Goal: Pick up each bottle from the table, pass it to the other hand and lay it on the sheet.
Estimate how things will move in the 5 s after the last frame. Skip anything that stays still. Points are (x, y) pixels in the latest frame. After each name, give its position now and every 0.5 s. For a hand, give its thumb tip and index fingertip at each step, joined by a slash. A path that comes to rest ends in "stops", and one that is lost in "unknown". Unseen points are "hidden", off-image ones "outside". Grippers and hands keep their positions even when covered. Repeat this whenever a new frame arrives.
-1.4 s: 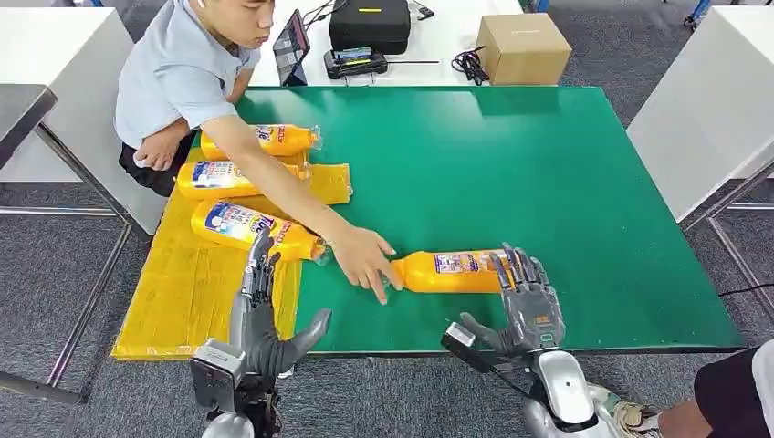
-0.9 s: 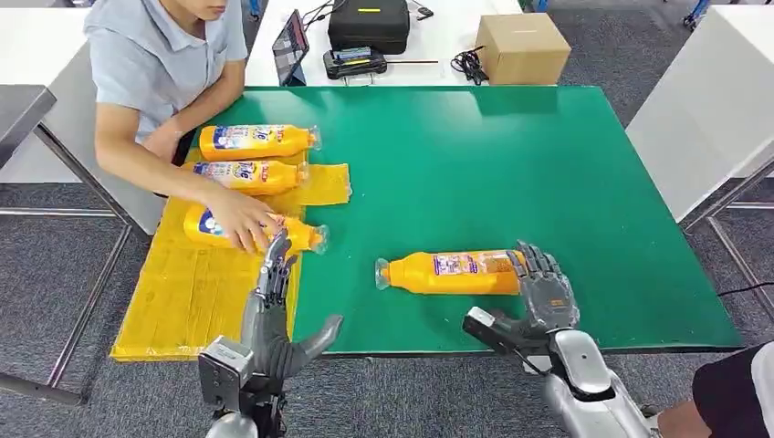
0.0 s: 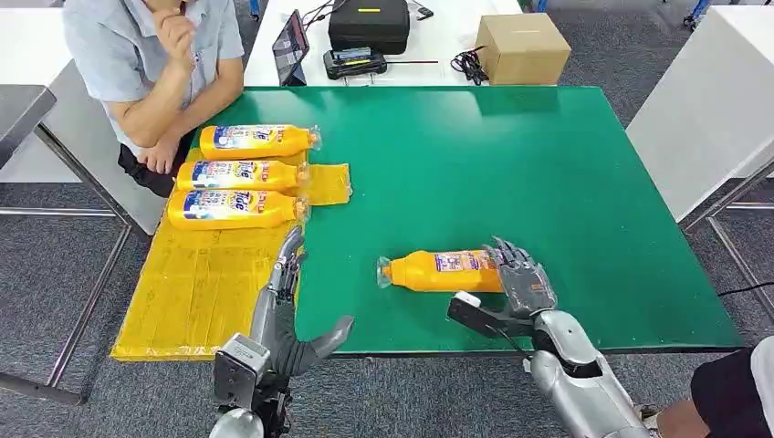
orange detergent bottle: (453, 271) (454, 271) (454, 271) (455, 270) (457, 264) (456, 264) (440, 267) (416, 267) (400, 266) (373, 271) (363, 268)
left robot hand: (350, 318)/(299, 227) (355, 320)/(307, 228) (361, 321)/(315, 229) (366, 322)/(323, 230) (371, 323)/(330, 230) (370, 322)/(328, 229) (362, 315)/(318, 227) (341, 305)/(300, 240) (332, 304)/(299, 245) (357, 312)/(317, 261) (366, 309)/(331, 254)
right robot hand: (474, 302)/(487, 247) (476, 299)/(487, 244) (478, 296)/(486, 241) (480, 293)/(487, 240) (486, 290)/(494, 246) (484, 293)/(492, 247) (473, 304)/(478, 252) (452, 312)/(455, 255) (435, 312)/(438, 252) (409, 317)/(415, 257) (397, 316)/(400, 256)
human hand on the left: (183, 11)/(180, 10) (205, 9)/(206, 12) (228, 7)/(232, 15) (245, 6)/(253, 18) (235, 13)/(244, 20) (201, 15)/(202, 12) (199, 20)/(201, 17) stops

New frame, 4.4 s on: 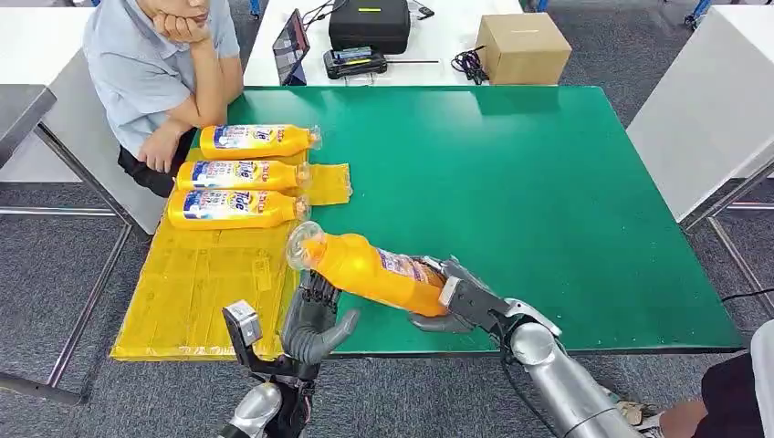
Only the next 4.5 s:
orange detergent bottle: (375, 272) (366, 269) (347, 267) (348, 270) (362, 276) (328, 270) (281, 261) (263, 257) (250, 253) (254, 246)
left robot hand: (356, 312)/(314, 261) (364, 313)/(327, 258) (373, 292)/(351, 240) (375, 293)/(347, 248) (387, 305)/(351, 258) (321, 294)/(324, 240) (288, 281)/(288, 236) (271, 275)/(272, 233) (259, 270)/(260, 229) (264, 266)/(269, 219)
right robot hand: (411, 317)/(418, 258) (400, 316)/(403, 255) (383, 317)/(388, 258) (383, 324)/(374, 255) (391, 340)/(387, 261) (399, 348)/(394, 272) (395, 351)/(394, 277) (391, 347)/(390, 274) (388, 343)/(386, 271) (387, 341)/(385, 269)

